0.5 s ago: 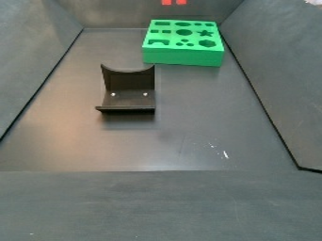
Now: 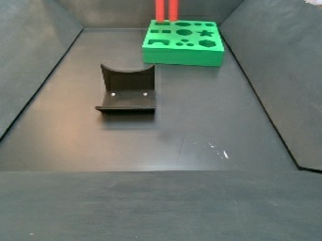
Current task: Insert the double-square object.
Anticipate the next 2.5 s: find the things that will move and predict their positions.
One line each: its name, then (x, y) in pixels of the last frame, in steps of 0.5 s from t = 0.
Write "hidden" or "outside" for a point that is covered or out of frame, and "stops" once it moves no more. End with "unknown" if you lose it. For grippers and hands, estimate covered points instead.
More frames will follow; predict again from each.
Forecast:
red double-square peg: (167, 9) (162, 11) (160, 13) stops

